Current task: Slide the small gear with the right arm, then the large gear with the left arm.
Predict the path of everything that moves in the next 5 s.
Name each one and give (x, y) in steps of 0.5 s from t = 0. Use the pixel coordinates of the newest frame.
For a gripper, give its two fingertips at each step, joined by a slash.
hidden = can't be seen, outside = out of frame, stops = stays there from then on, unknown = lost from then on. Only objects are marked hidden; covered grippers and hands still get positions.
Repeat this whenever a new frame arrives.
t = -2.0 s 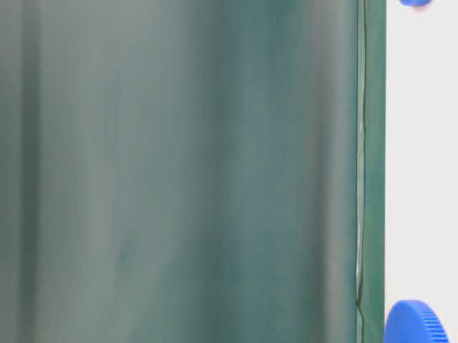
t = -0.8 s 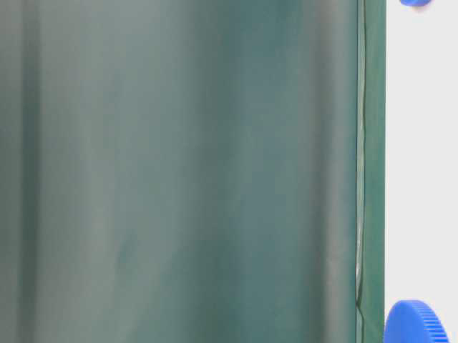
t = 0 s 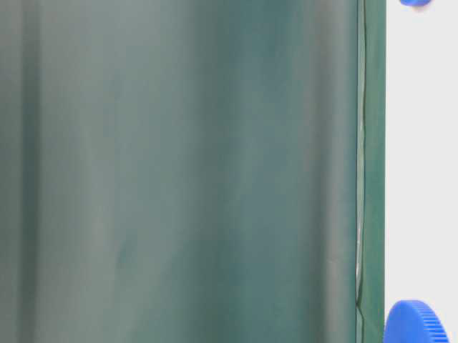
small blue gear: (415, 2) (415, 2) (415, 2) (416, 4) (426, 17) (428, 154) (429, 251) (429, 259) (429, 259) (429, 254) (427, 151)
right gripper: outside outside outside outside outside (404, 215)/(406, 208) (405, 257)/(407, 250) (404, 267)/(407, 260) (404, 267)/(407, 260) (405, 259)/(407, 252) (404, 148)/(407, 141)

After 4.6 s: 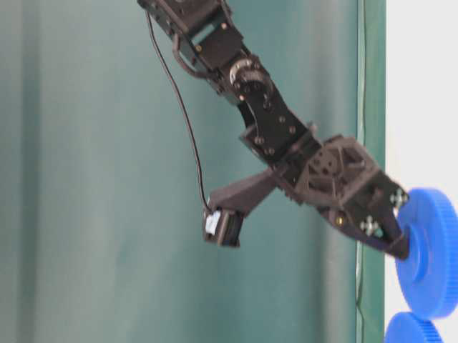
small blue gear: (429, 253) (427, 124) (424, 20) (421, 12) (418, 5) stops
right gripper: (405, 257)/(407, 250) (404, 120)/(407, 113) (404, 10)/(406, 4) outside outside outside outside outside outside outside outside

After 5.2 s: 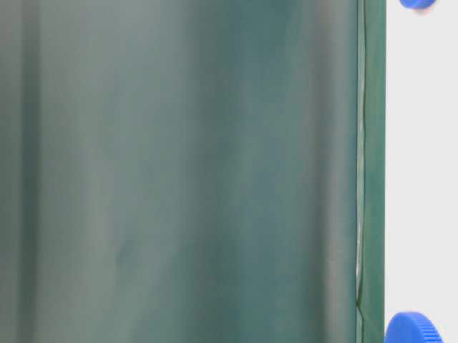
large blue gear: (414, 332) (414, 332) (413, 333) (413, 334) (417, 301) (416, 192) (418, 86) (422, 62) (424, 64) (425, 67) (428, 119)
left gripper: outside outside outside outside (395, 285)/(396, 291) (393, 190)/(394, 196) (394, 79)/(396, 85) (398, 52)/(400, 58) (399, 56)/(401, 61) (400, 59)/(402, 65) (404, 115)/(406, 121)

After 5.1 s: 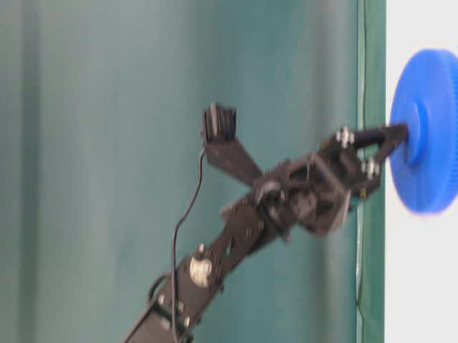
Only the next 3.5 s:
large blue gear: (429, 131) (425, 257) (418, 331) stops
left gripper: (405, 127)/(406, 134) (402, 270)/(404, 277) outside outside outside outside outside outside

